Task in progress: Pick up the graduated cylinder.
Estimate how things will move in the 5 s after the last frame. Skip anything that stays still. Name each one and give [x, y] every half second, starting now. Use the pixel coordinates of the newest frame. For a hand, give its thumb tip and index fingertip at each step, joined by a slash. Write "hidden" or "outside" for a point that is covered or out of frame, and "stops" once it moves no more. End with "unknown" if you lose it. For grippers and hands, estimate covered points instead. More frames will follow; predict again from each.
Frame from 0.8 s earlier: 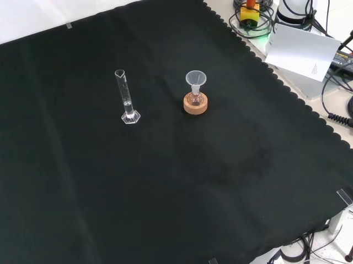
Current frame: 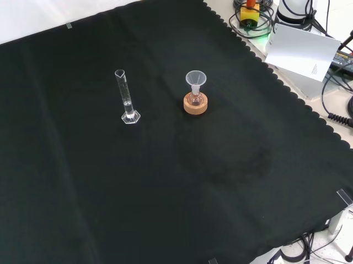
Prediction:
five-fingered robot hand: outside outside outside [141, 18]/[105, 7] [136, 34]/[95, 24] [134, 62]/[94, 56] [136, 67]/[98, 62] [140, 75]/[103, 73] [138, 82]/[103, 81] [140, 86]/[105, 87] [140, 90]/[106, 91]

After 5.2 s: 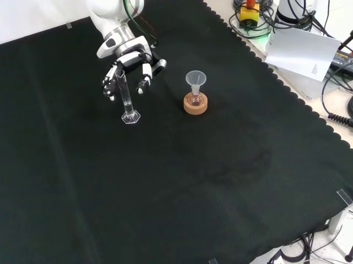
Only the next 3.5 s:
clear graduated cylinder: [126, 98] [126, 98] [126, 98] [126, 97] [128, 96] [129, 93] [128, 87] [133, 74]
five-fingered robot hand: [140, 92]/[107, 93] [138, 95]/[106, 96] [137, 96]/[108, 99] [136, 97]/[112, 100] [134, 96]/[118, 98] [133, 94]/[121, 96] [132, 90]/[119, 91] [138, 77]/[124, 77]

